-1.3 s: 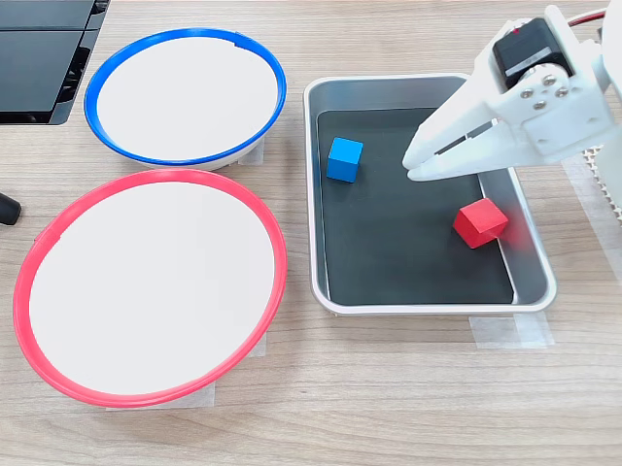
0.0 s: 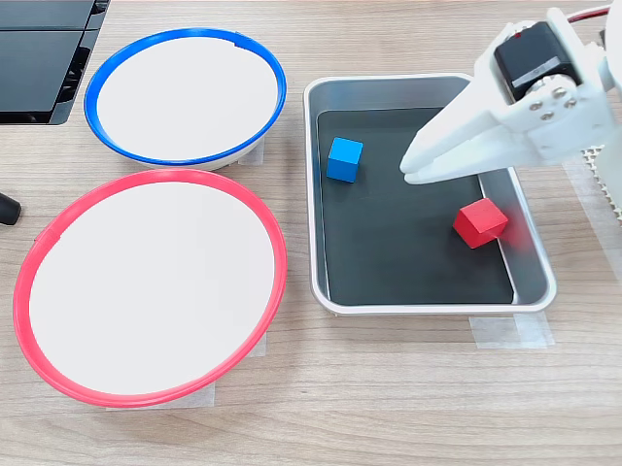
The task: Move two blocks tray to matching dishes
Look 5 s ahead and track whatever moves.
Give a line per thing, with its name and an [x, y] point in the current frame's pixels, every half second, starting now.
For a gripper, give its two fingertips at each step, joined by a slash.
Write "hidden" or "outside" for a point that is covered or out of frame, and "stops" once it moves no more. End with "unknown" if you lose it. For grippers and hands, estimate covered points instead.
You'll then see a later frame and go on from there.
red cube: [480, 223] [480, 223] [481, 224] [419, 211] [244, 232] [168, 294] [159, 304] stops
blue cube: [344, 159] [344, 159] [344, 159] [344, 159] [344, 159] [344, 159] [344, 159] [344, 159] [435, 181] [471, 189] [471, 189]
gripper: [410, 163]/[409, 162] [490, 152]/[506, 178] [483, 210]/[511, 250] [467, 215]/[475, 228] [221, 231]/[213, 243] [206, 231]/[198, 246] [363, 117]/[356, 140] [336, 149]/[330, 174] [356, 152]/[354, 171] [402, 145]/[413, 177] [480, 161]/[498, 194]

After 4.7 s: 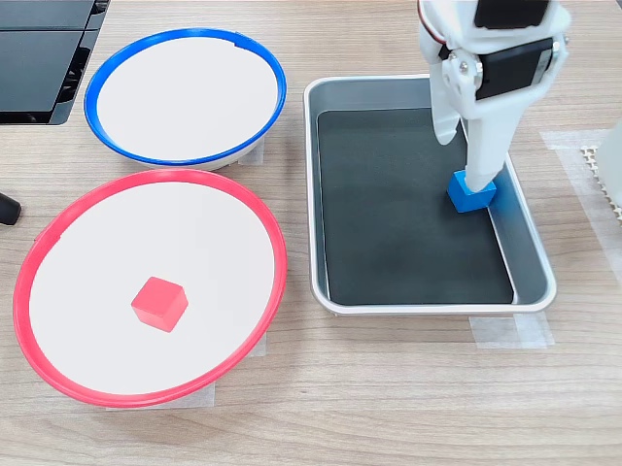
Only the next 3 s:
blue cube: [471, 189] [471, 189] [320, 128] [198, 81] [190, 95] [182, 109] [176, 120]
gripper: [453, 152]/[470, 184] [469, 167]/[485, 199] [392, 155]/[393, 167] [201, 95]/[195, 104] [188, 50]/[185, 50] [386, 143]/[386, 142] [414, 156]/[414, 156]

